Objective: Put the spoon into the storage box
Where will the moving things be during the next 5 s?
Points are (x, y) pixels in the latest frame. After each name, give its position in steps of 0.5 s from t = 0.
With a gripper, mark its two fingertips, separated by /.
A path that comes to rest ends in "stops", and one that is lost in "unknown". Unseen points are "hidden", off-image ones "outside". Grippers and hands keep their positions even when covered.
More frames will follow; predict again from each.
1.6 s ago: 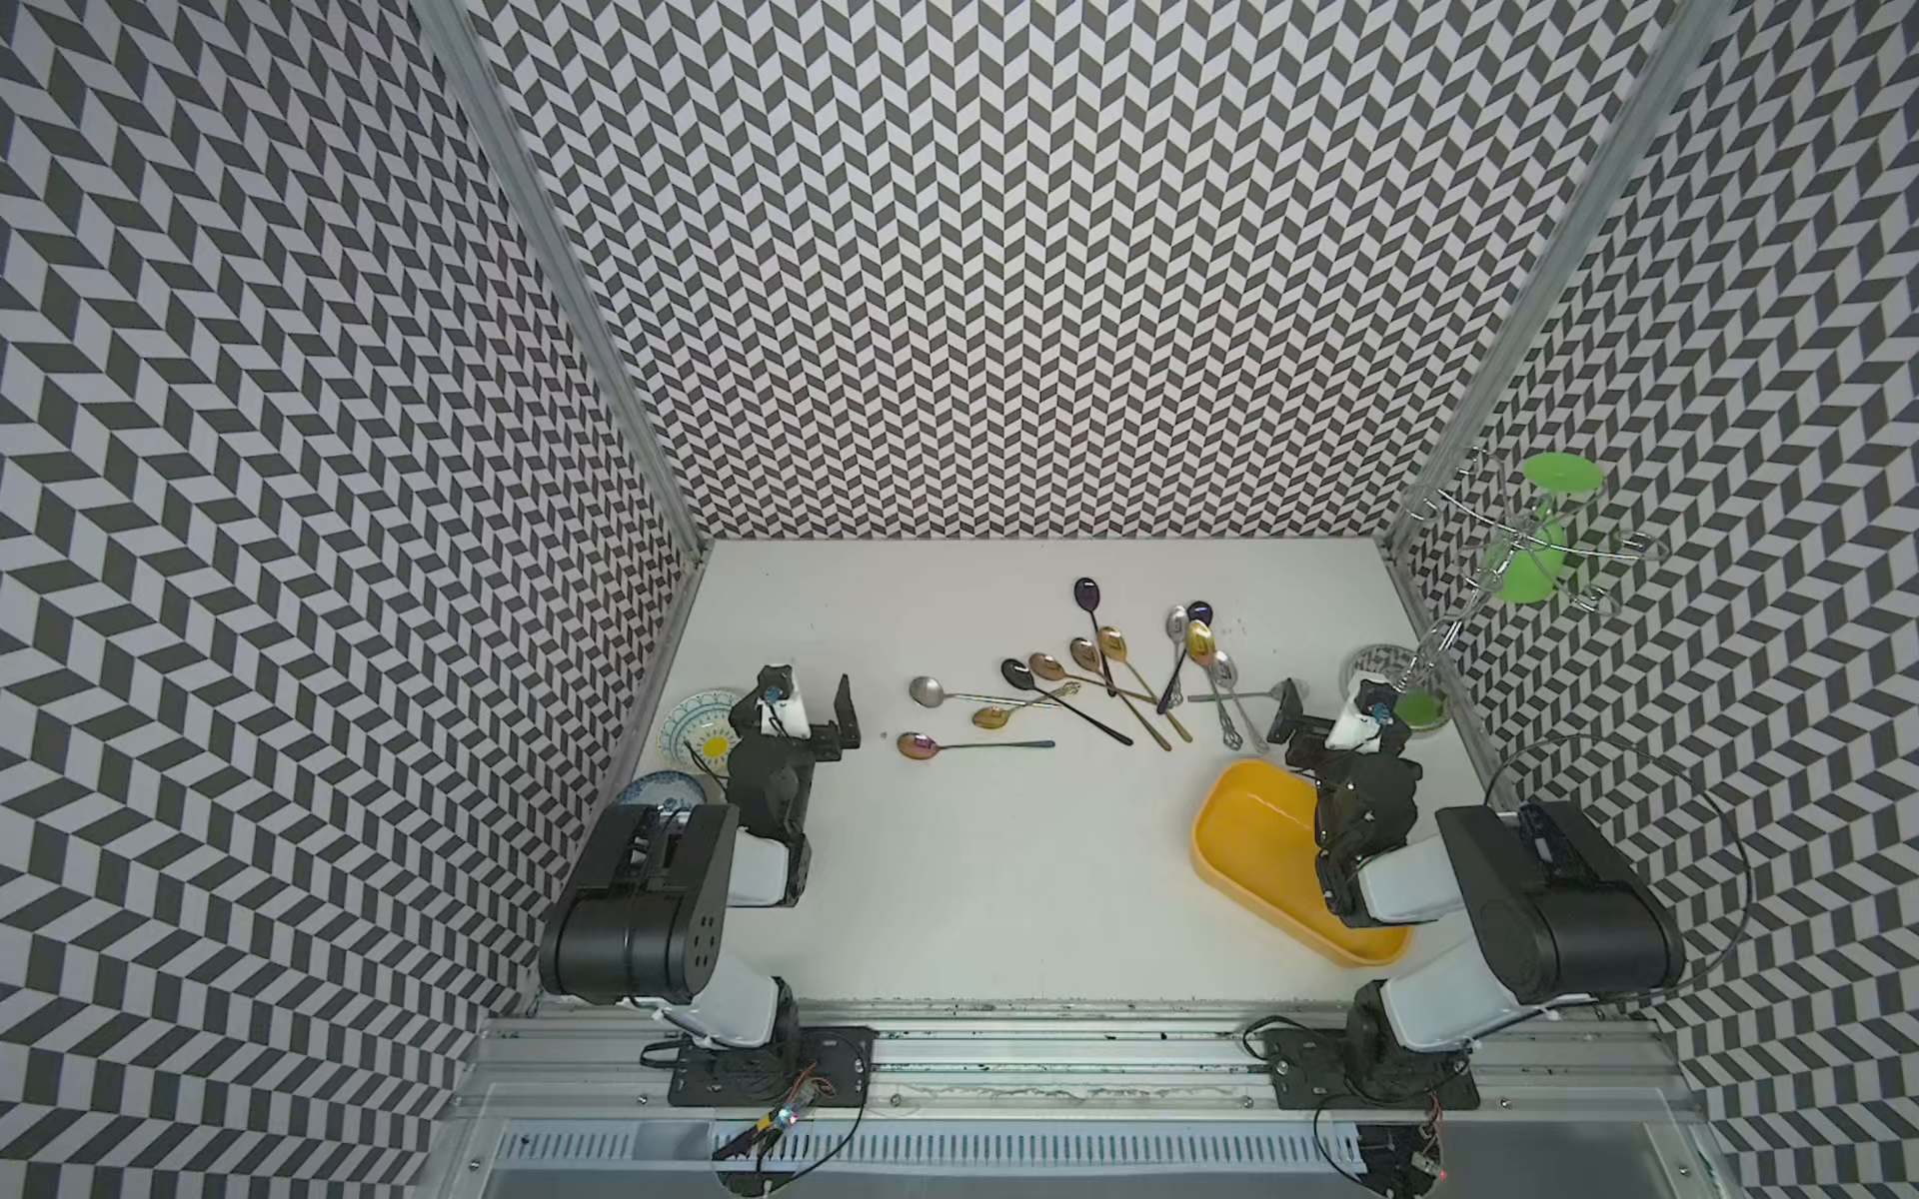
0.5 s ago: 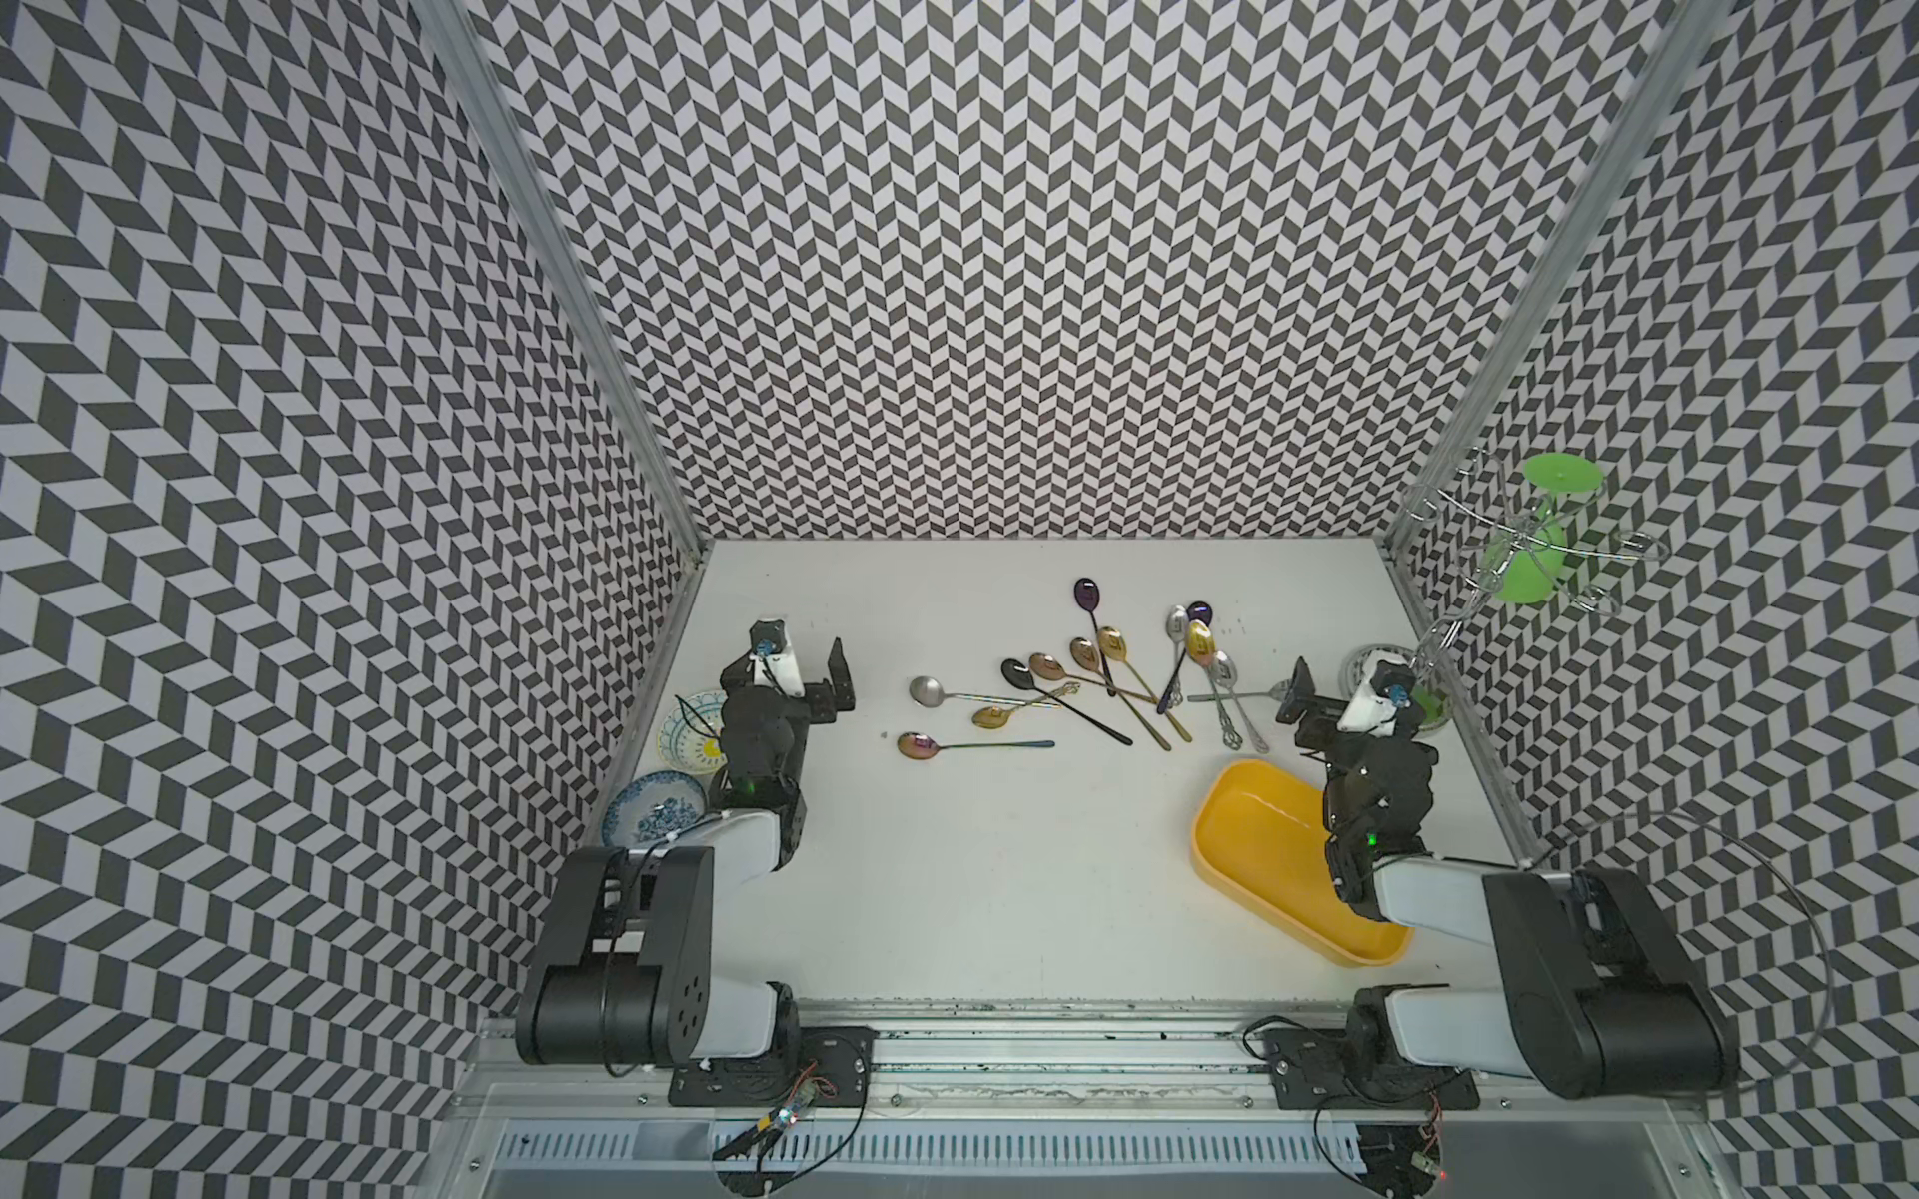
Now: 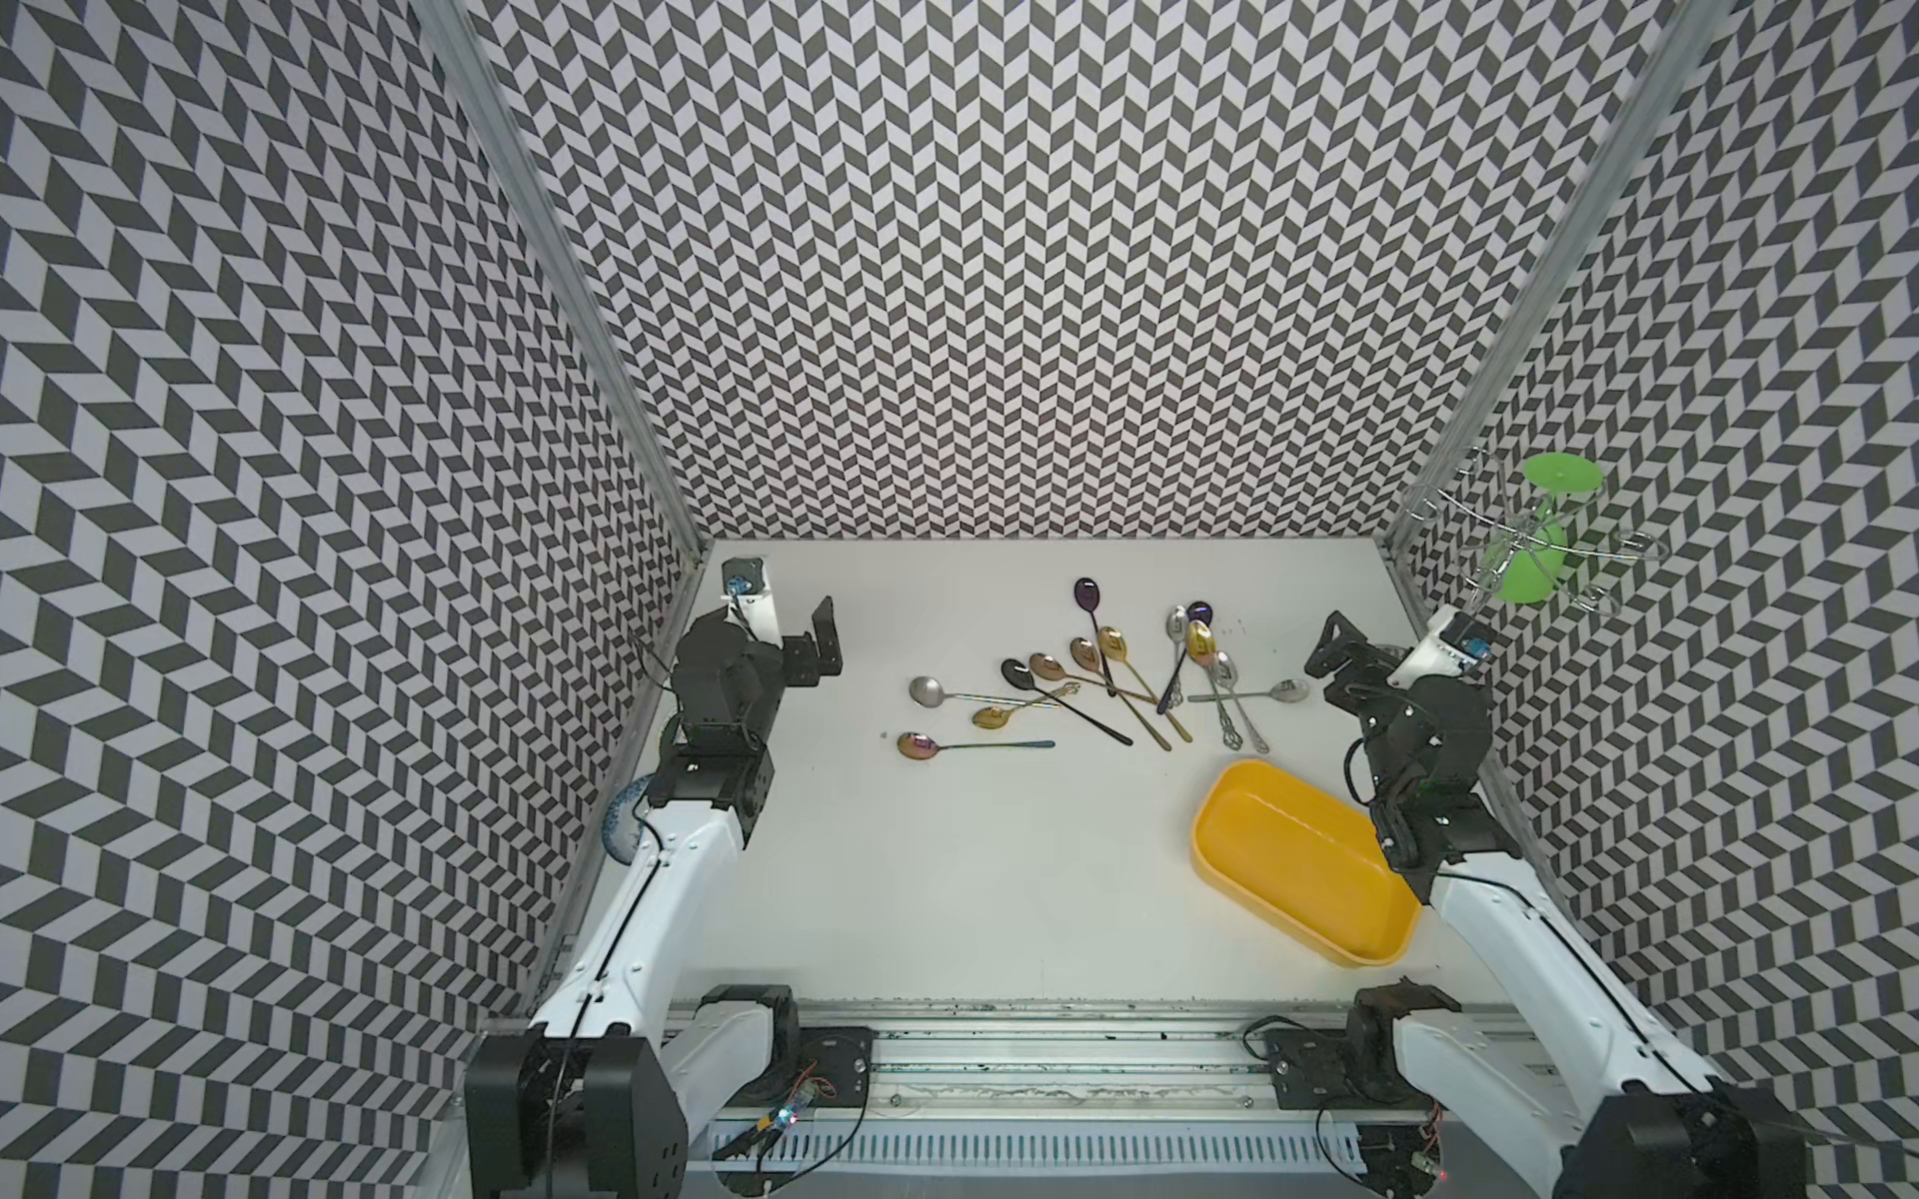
yellow storage box: (1304, 860) (1304, 860) (1304, 863) (1288, 860) (1240, 840) (1205, 824) (1205, 822) (1198, 820) (1160, 815) (1142, 824) (1136, 836)
robot's left gripper: (744, 603)/(827, 602) (746, 643)/(826, 644) (753, 649)/(831, 651) (755, 652)/(832, 653) (754, 651)/(832, 653) (756, 649)/(834, 652) (757, 649)/(835, 652) (761, 649)/(839, 653) (764, 648)/(841, 653) (773, 648)/(849, 655) (811, 665)/(879, 678)
robot's right gripper: (1328, 616)/(1400, 651) (1261, 690)/(1323, 721) (1204, 779)/(1265, 804) (1140, 836)/(1204, 847) (1060, 811)/(1121, 813) (1073, 772)/(1138, 760) (1168, 747)/(1239, 737) (1197, 773)/(1247, 769) (1200, 798)/(1215, 797) (1187, 817)/(1193, 817) (1180, 834)/(1185, 835)

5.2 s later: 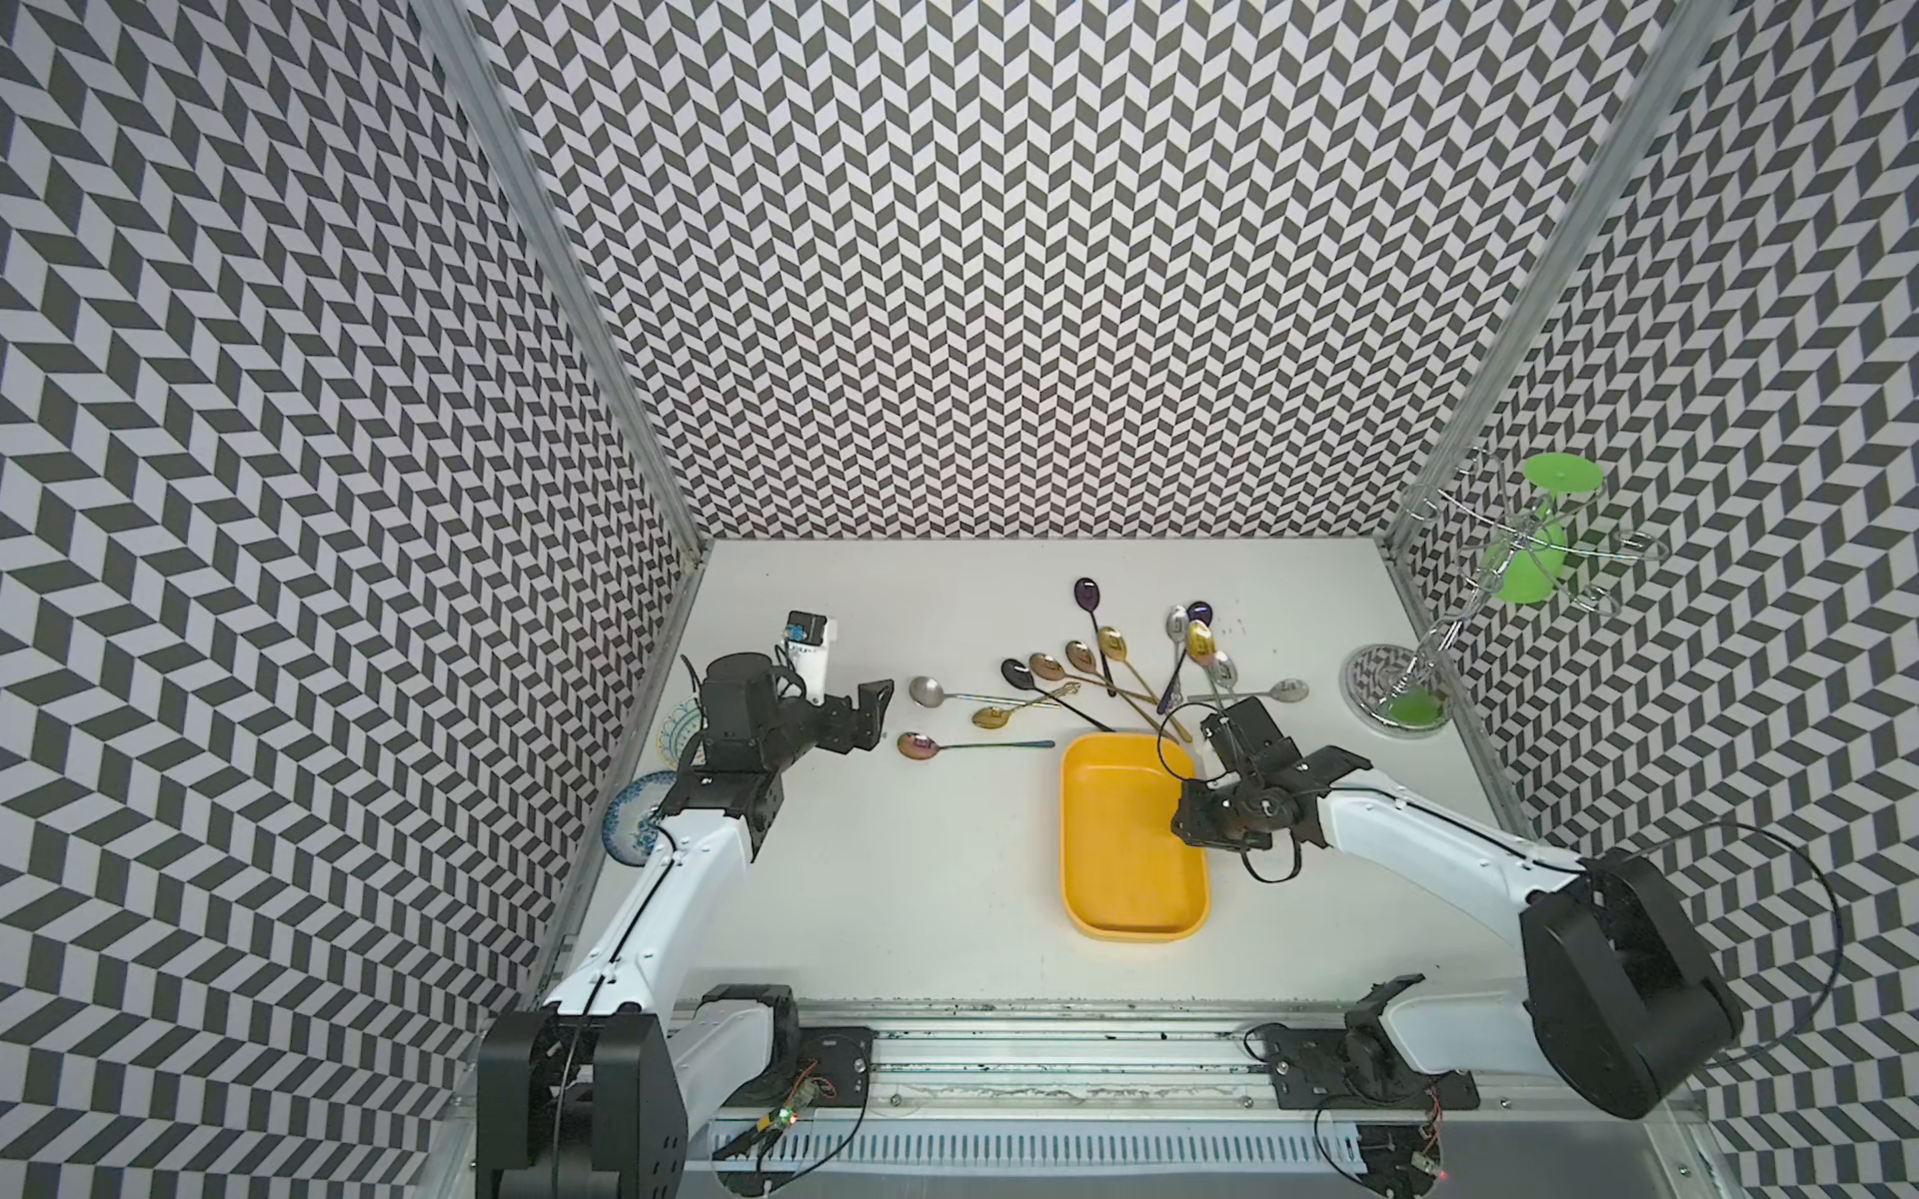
iridescent spoon with blue handle: (969, 743) (969, 743) (969, 743) (969, 743) (969, 743) (970, 745) (971, 745) (962, 717) (946, 673) (930, 629) (987, 641)
robot's left gripper: (825, 670)/(890, 685) (842, 687)/(903, 701) (861, 710)/(911, 719) (875, 732)/(916, 734) (887, 747)/(918, 744) (899, 750)/(919, 746) (910, 740)/(912, 739) (882, 710)/(884, 709) (856, 668)/(859, 668) (863, 605)/(866, 607) (934, 592)/(936, 595)
robot's right gripper: (1171, 827)/(1193, 830) (1189, 728)/(1230, 732) (1229, 680)/(1297, 681) (1254, 706)/(1343, 697) (1277, 704)/(1369, 699) (1278, 703)/(1370, 698) (1276, 702)/(1368, 696) (1273, 704)/(1365, 698) (1274, 701)/(1366, 696) (1265, 706)/(1355, 696) (1222, 696)/(1298, 671)

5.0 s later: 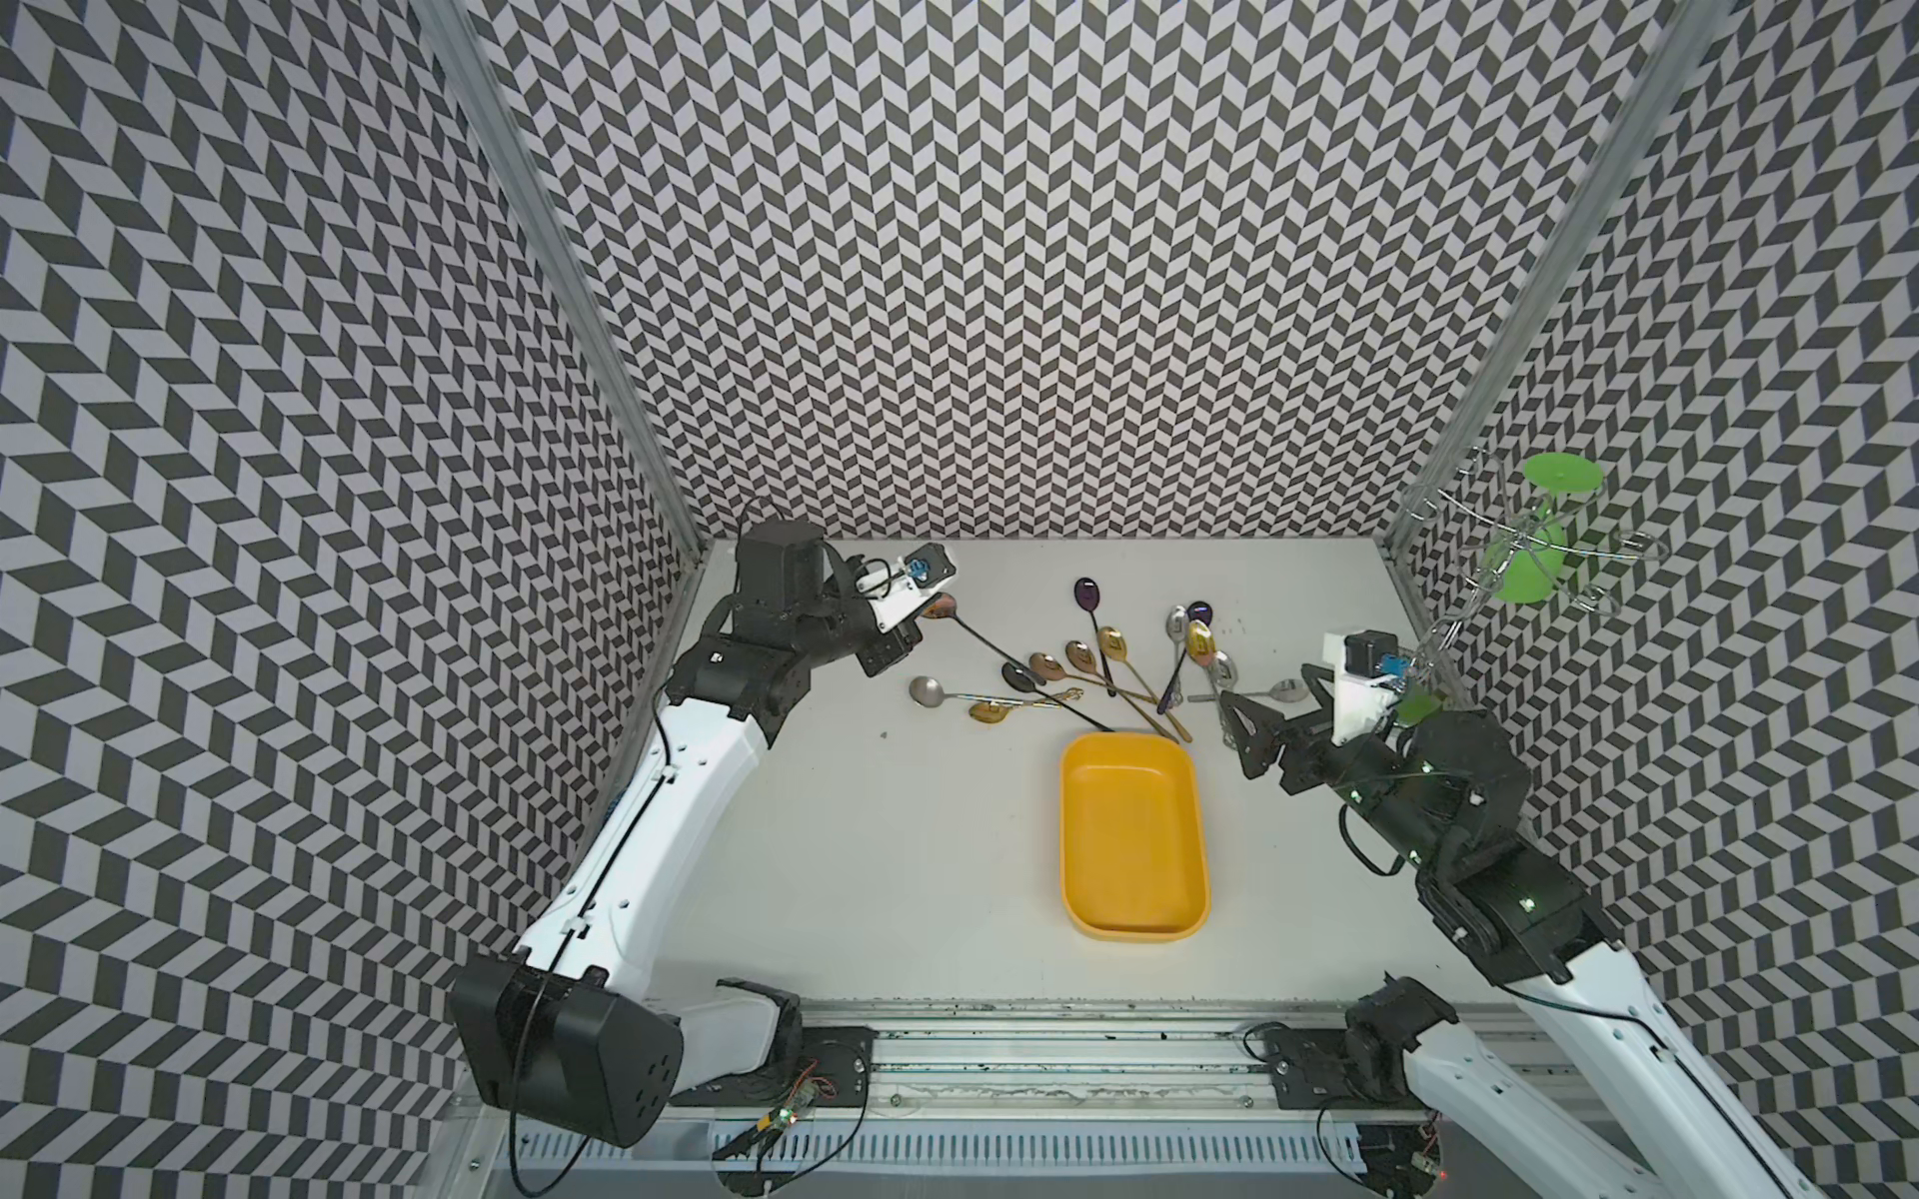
iridescent spoon with blue handle: (987, 641) (1028, 698) (1057, 732) (1086, 767) (1091, 785) (1102, 799) (1116, 808) (1123, 826) (1111, 827) (1092, 824) (1074, 817)
robot's left gripper: (934, 592)/(936, 595) (993, 629)/(994, 633) (1037, 661)/(1037, 665) (1068, 689)/(1068, 694) (1073, 693)/(1072, 697) (1064, 635)/(1057, 736) (992, 593)/(1023, 673) (904, 615)/(957, 652) (854, 632)/(912, 652) (841, 631)/(899, 646) (836, 630)/(894, 645)
robot's right gripper: (1222, 696)/(1298, 671) (1166, 724)/(1213, 691) (1089, 773)/(1121, 731) (1070, 773)/(1093, 741) (1071, 761)/(1078, 752) (1081, 777)/(1083, 776) (1104, 793)/(1106, 792) (1111, 811)/(1113, 812) (1097, 823)/(1099, 824) (1081, 816)/(1083, 817) (1055, 804)/(1063, 808)

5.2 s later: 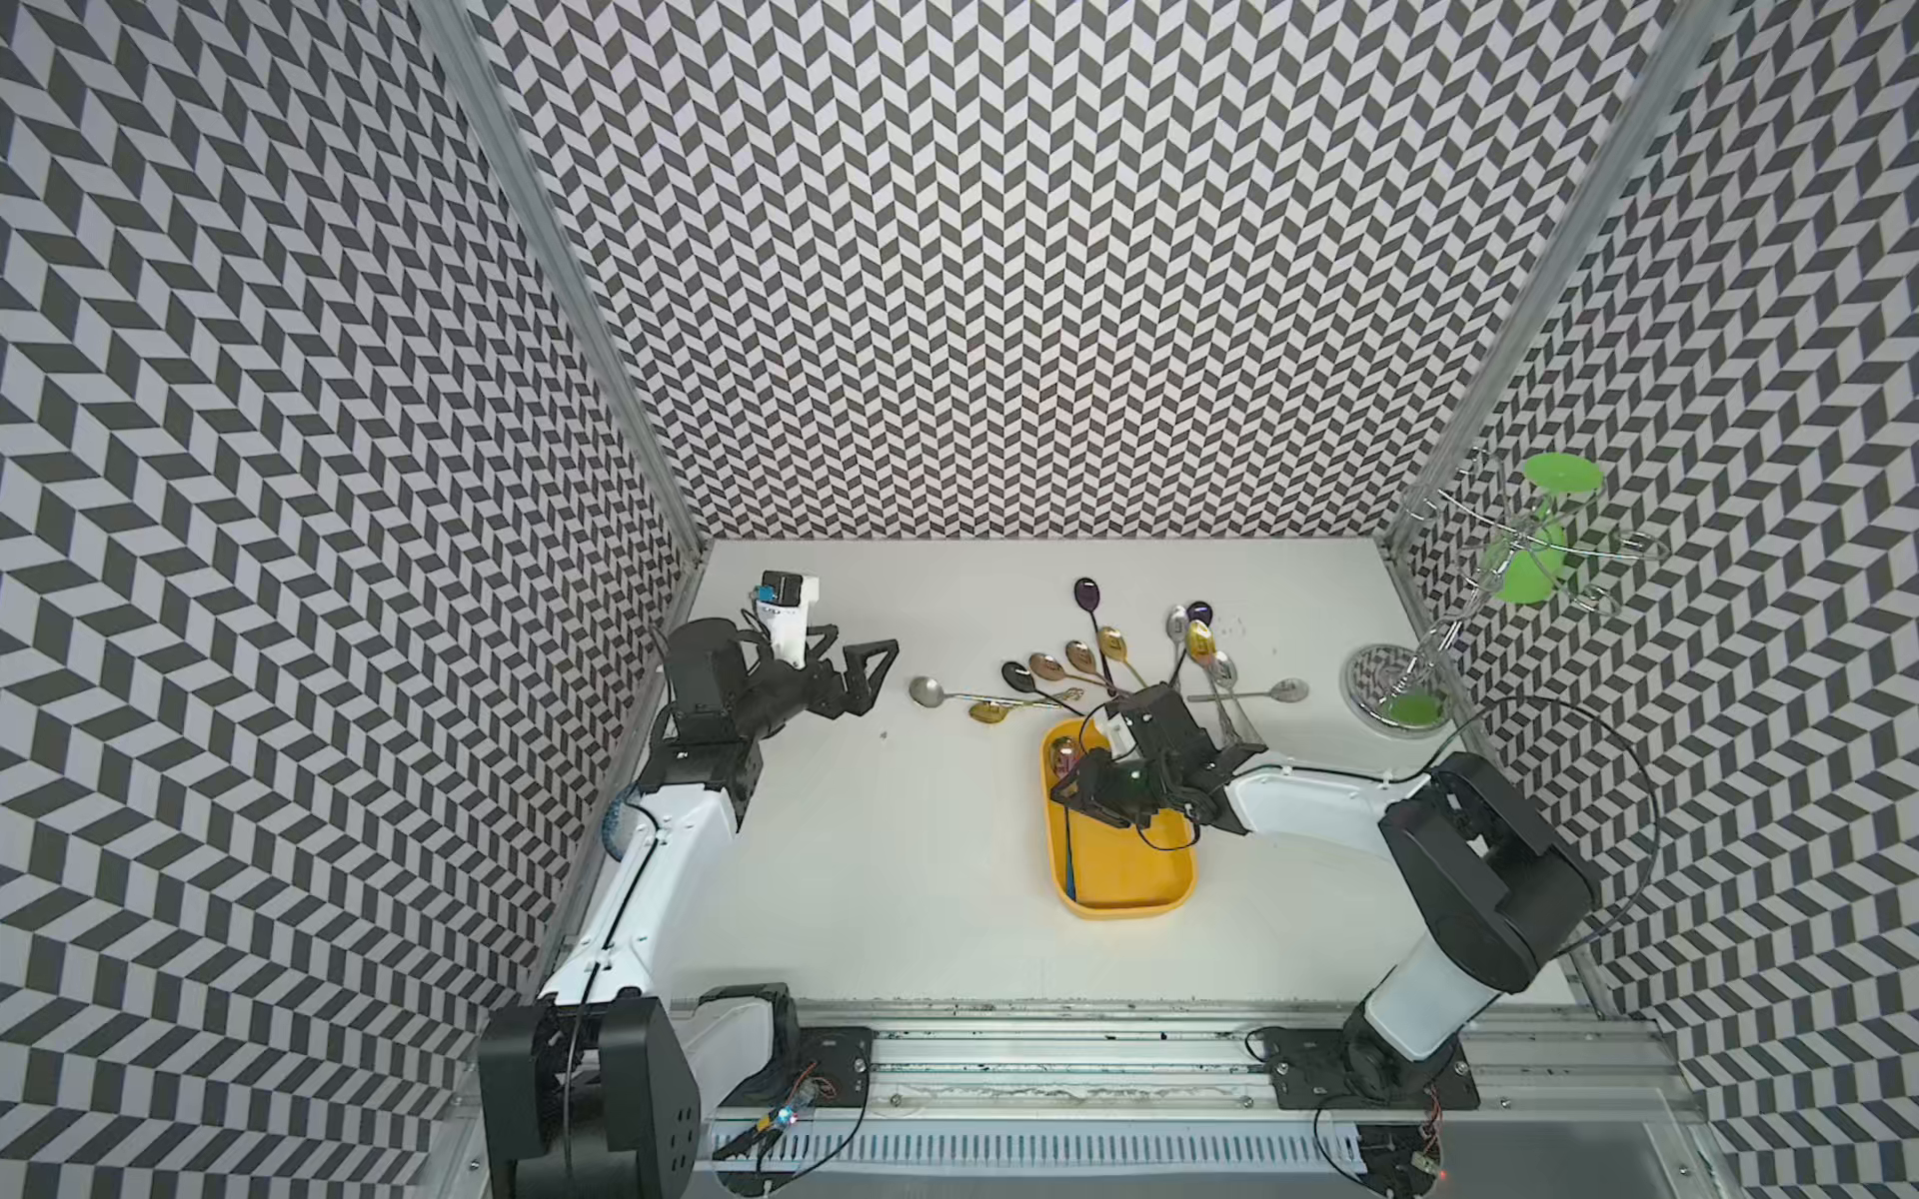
plain silver spoon: (1238, 698) (1238, 698) hidden (1238, 698) (1238, 698) (1238, 698) (1238, 698) (1238, 702) (1237, 712) (1237, 730) (1259, 746)
robot's left gripper: (835, 630)/(894, 645) (833, 631)/(892, 645) (831, 630)/(889, 644) (846, 633)/(903, 658) (915, 673)/(957, 727) (960, 710)/(985, 780) stops
robot's right gripper: (1049, 796)/(1067, 804) (1065, 751)/(1092, 758) (1125, 687)/(1162, 691) (1180, 663)/(1220, 665) (1208, 676)/(1248, 676) (1226, 689)/(1260, 689) (1229, 703)/(1257, 703) (1242, 704)/(1246, 704) (1245, 713)/(1247, 713) (1237, 711)/(1239, 711) (1228, 718)/(1248, 719)

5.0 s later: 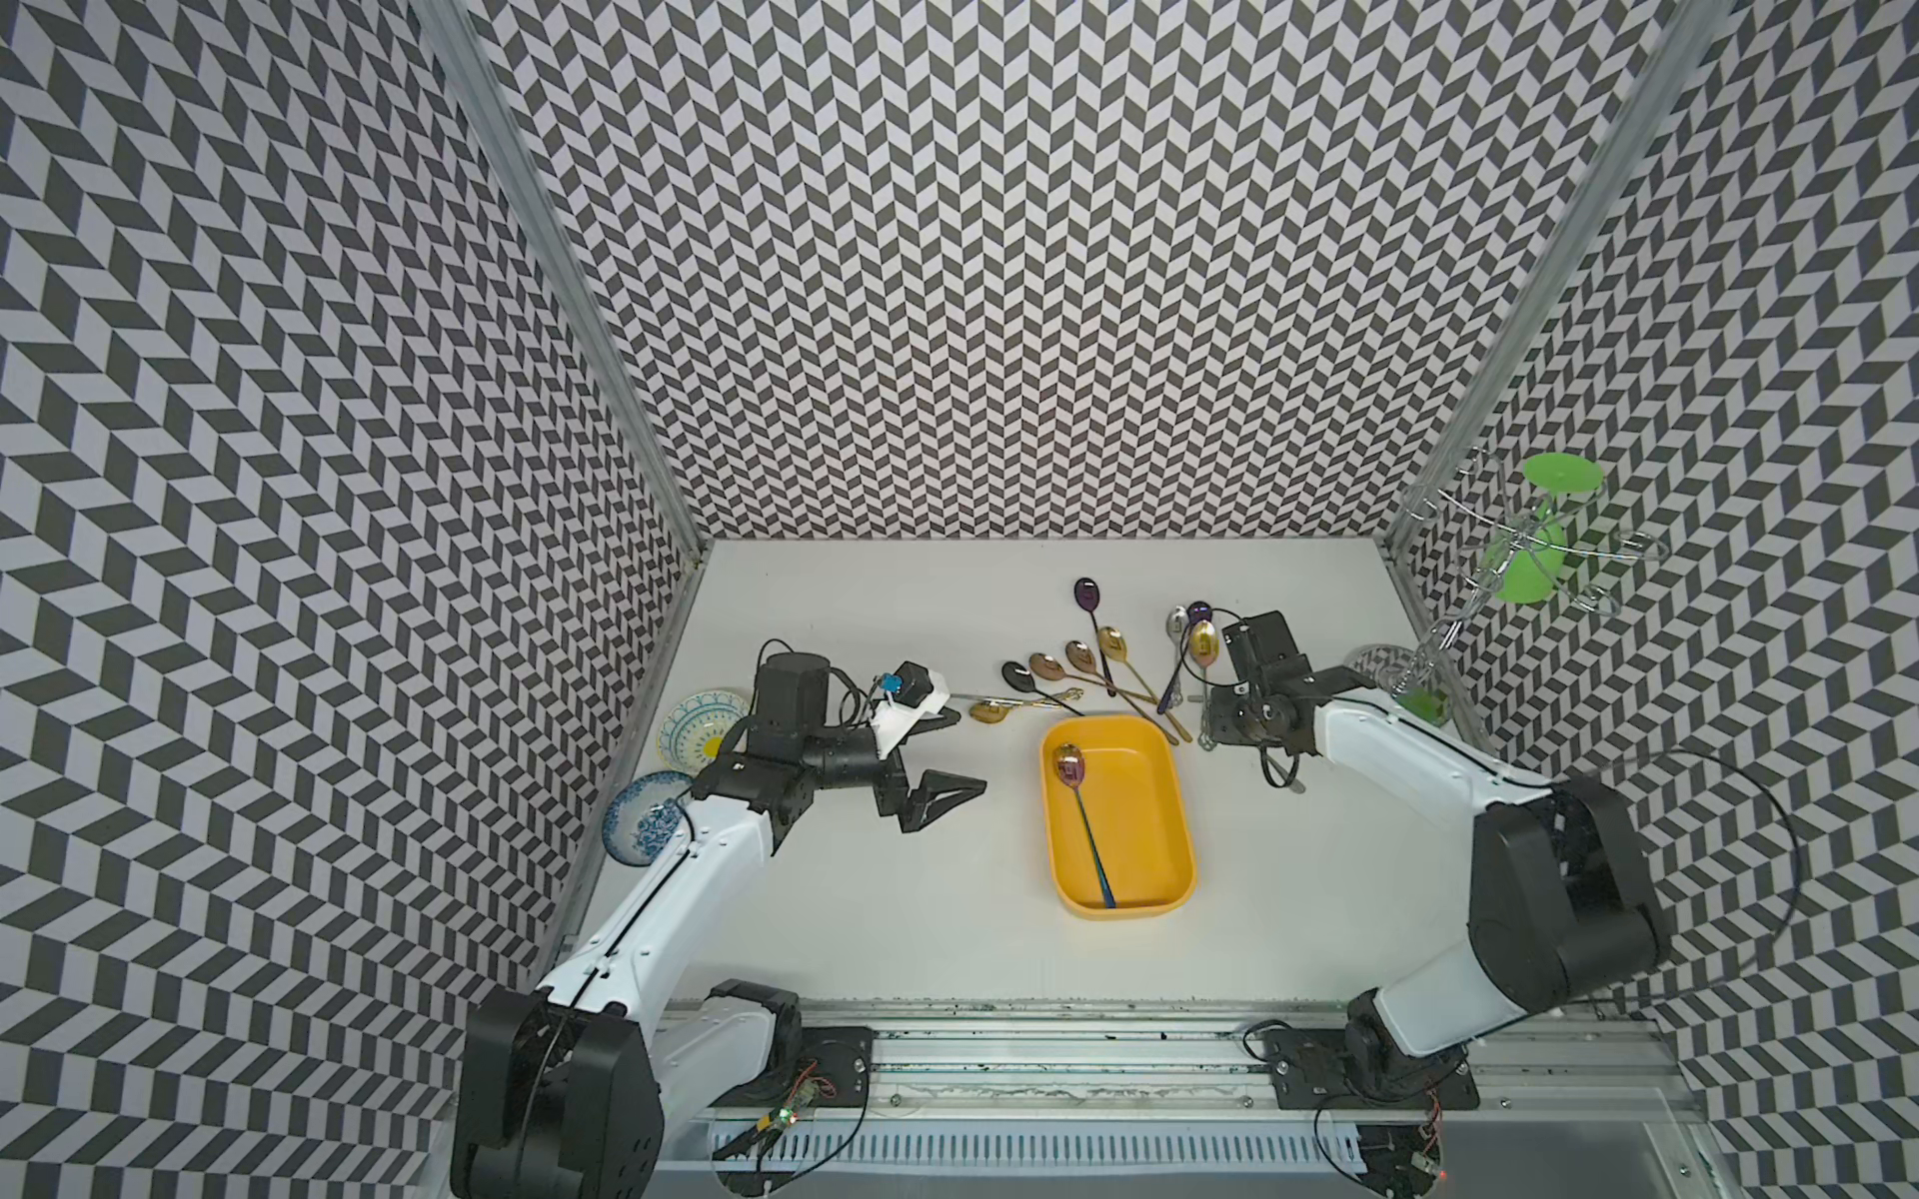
plain silver spoon: (1259, 746) (1259, 746) (1259, 746) (1265, 740) (1260, 748) (1257, 747) (1202, 762) (1135, 816) (1095, 830) (1072, 828) (1068, 830)
gold spoon with ornate silver handle: (1205, 683) (1205, 683) (1205, 686) (1217, 686) (1223, 684) (1239, 689) stops
robot's right gripper: (1228, 718)/(1248, 719) (1209, 707)/(1242, 708) (1204, 696)/(1234, 696) (1215, 696)/(1233, 696) (1226, 695)/(1231, 695) (1225, 678)/(1231, 679) (1165, 703)/(1169, 704) (1106, 752)/(1109, 754) (1076, 764)/(1079, 767) (1064, 751)/(1076, 761) (1068, 719)/(1087, 730)

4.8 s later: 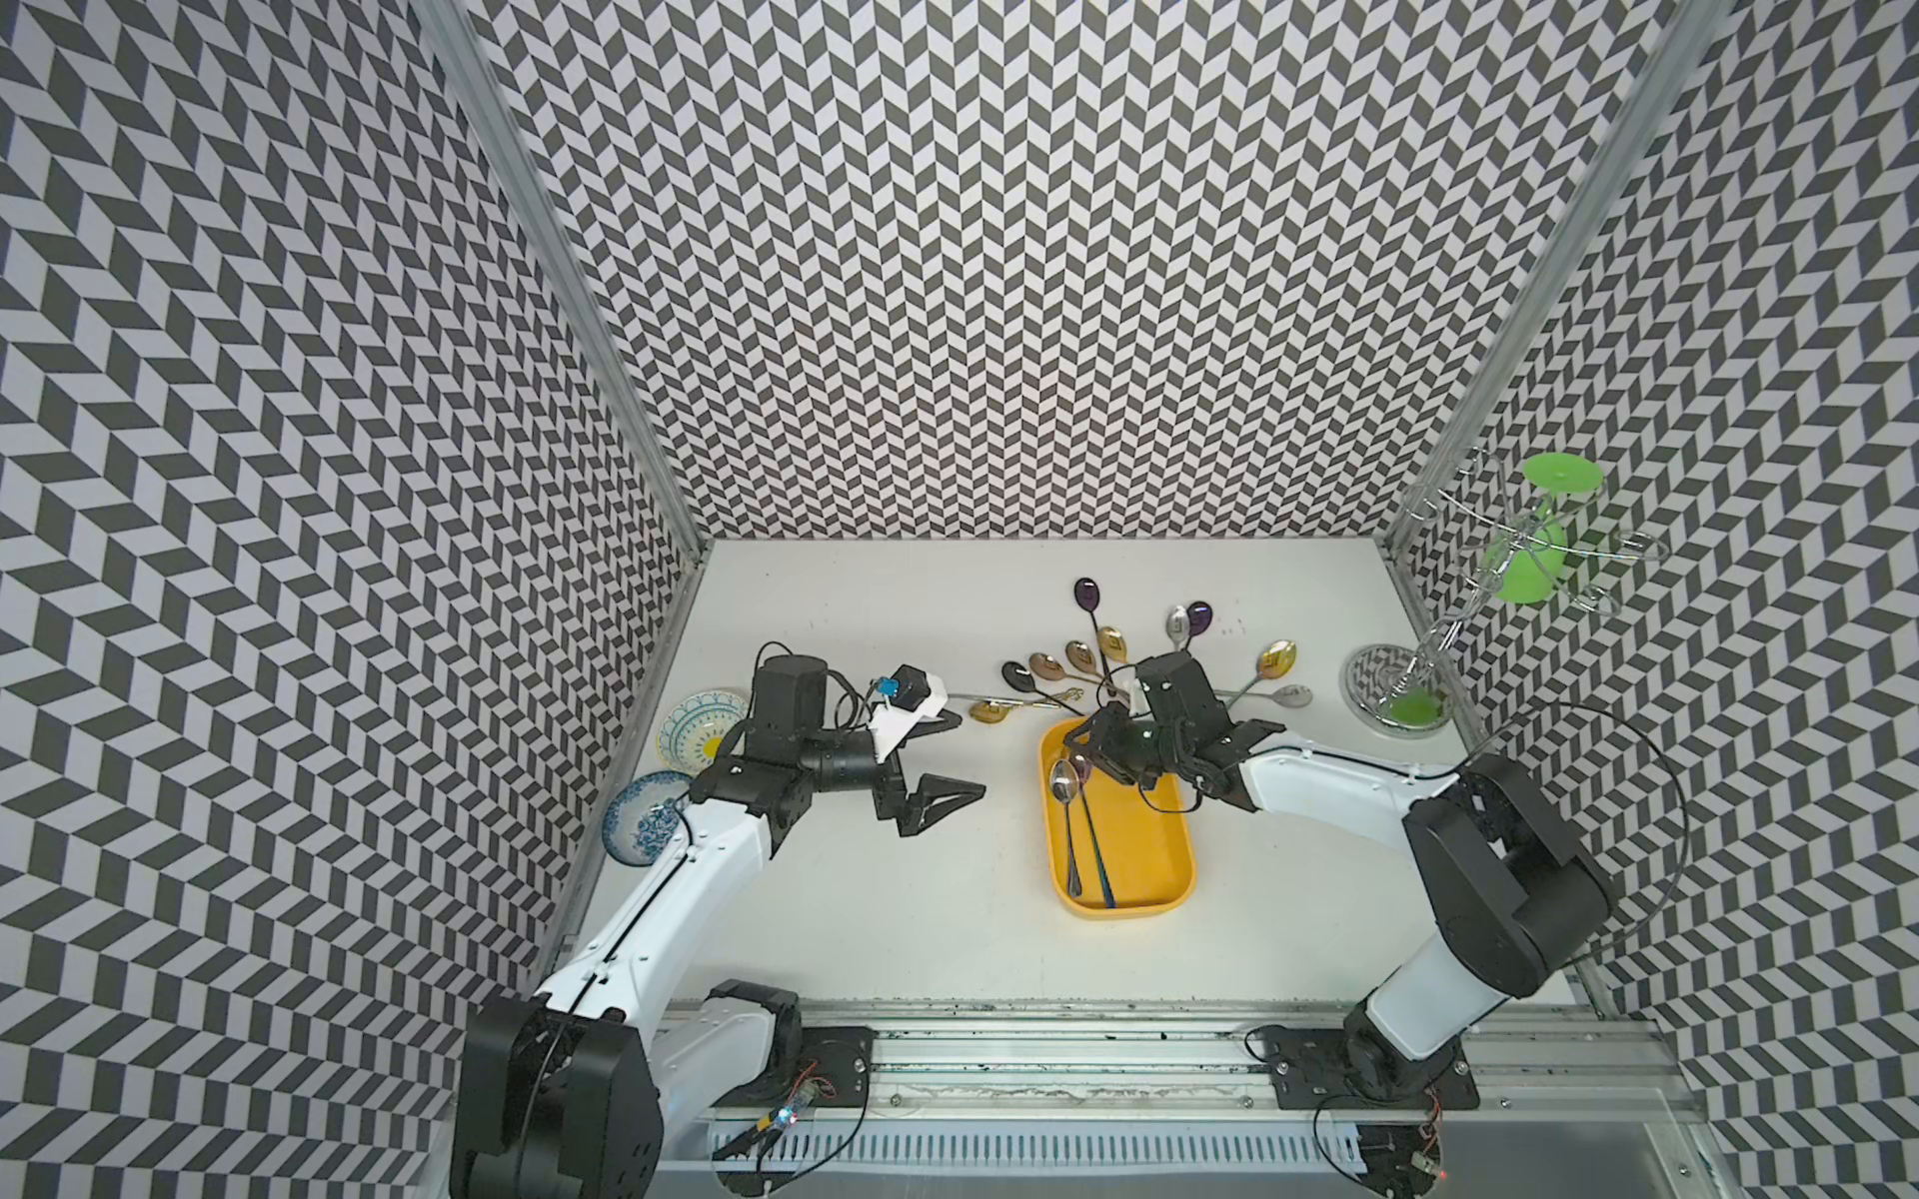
robot's right gripper: (1063, 740)/(1078, 751) (1090, 674)/(1119, 684) (1174, 643)/(1225, 658) (1212, 664)/(1260, 683) (1223, 656)/(1259, 671) (1235, 666)/(1267, 679) (1235, 671)/(1253, 676) (1232, 674)/(1246, 677) stops

